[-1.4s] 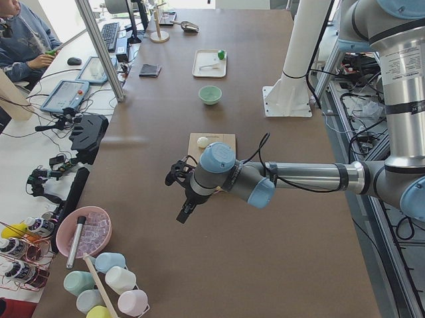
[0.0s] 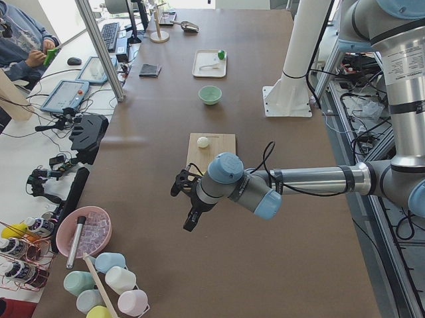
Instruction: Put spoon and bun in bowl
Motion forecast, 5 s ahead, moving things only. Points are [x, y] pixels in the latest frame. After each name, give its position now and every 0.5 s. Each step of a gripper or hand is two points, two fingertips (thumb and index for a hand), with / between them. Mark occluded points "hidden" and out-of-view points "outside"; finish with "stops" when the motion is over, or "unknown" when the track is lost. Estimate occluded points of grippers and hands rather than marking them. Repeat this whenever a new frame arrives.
left gripper: [185, 229]/[190, 231] [184, 227]/[189, 230] [185, 227]/[190, 229] [186, 227]/[191, 229] [184, 224]/[189, 227] [182, 222]/[187, 224] [183, 224]/[189, 226] [185, 223]/[190, 225] [184, 208]/[189, 209] [184, 192]/[189, 193] [186, 176]/[191, 177]
right gripper: outside outside outside [205, 24]/[206, 23] [207, 42]/[208, 41] [208, 61]/[209, 59] [208, 65]/[209, 63] [208, 68]/[208, 66] [207, 66]/[207, 65] [205, 65]/[206, 63] [204, 64]/[205, 62]
hand on the left: [43, 53]/[46, 56] [41, 51]/[45, 57] [39, 50]/[44, 56] [38, 49]/[42, 55] [38, 48]/[42, 54] [37, 47]/[42, 53] [36, 43]/[41, 48] [35, 39]/[40, 43] [31, 42]/[36, 46] [27, 45]/[32, 49] [24, 47]/[29, 50]
hand on the right: [45, 49]/[50, 50] [41, 47]/[47, 49] [39, 45]/[44, 48] [39, 44]/[42, 47] [37, 43]/[41, 46] [35, 42]/[39, 45] [29, 35]/[29, 36] [24, 29]/[22, 30] [24, 35]/[24, 37] [25, 40]/[27, 44] [25, 43]/[29, 48]

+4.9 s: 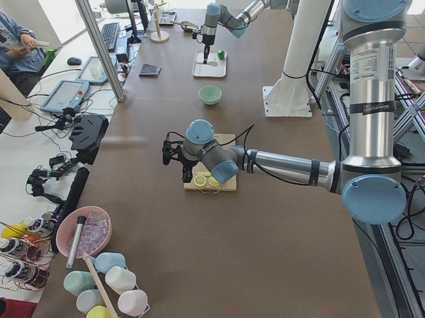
white bun: hidden hidden [203, 142] [203, 142] [206, 123] [209, 101] [211, 93] [213, 96] [213, 97] hidden hidden
white spoon: [209, 64] [208, 64] [208, 64] [207, 64] hidden hidden hidden [206, 89] [206, 89] hidden hidden
left gripper: [184, 182]/[189, 182] [192, 163]/[196, 163] [200, 145]/[203, 144] [202, 143]/[206, 141] [206, 123]/[209, 122] [209, 101]/[212, 100] [211, 92]/[215, 91] [213, 93]/[217, 92] [210, 96]/[213, 95] [190, 112]/[194, 113] [177, 144]/[181, 145]
right gripper: [205, 64]/[205, 62] [204, 64]/[205, 63] [204, 64]/[205, 63] [203, 64]/[204, 62] [204, 69]/[205, 67] [206, 74]/[207, 73] [205, 77]/[207, 75] [203, 77]/[204, 75] [198, 69]/[199, 67] [194, 52]/[195, 50] [196, 35]/[197, 34]
hand on the left: [24, 47]/[29, 50] [23, 45]/[27, 49] [21, 44]/[25, 47] [22, 44]/[26, 46] [21, 44]/[25, 46] [20, 43]/[24, 46] [18, 43]/[22, 46] [16, 43]/[20, 45] [15, 40]/[19, 42] [14, 39]/[18, 42] [12, 39]/[16, 41]
hand on the right: [25, 44]/[29, 48] [25, 42]/[29, 47] [24, 41]/[28, 45] [23, 41]/[27, 45] [23, 42]/[27, 46] [23, 42]/[26, 47] [22, 42]/[24, 46] [19, 41]/[21, 45] [20, 40]/[20, 44] [18, 38]/[18, 42] [14, 34]/[15, 39]

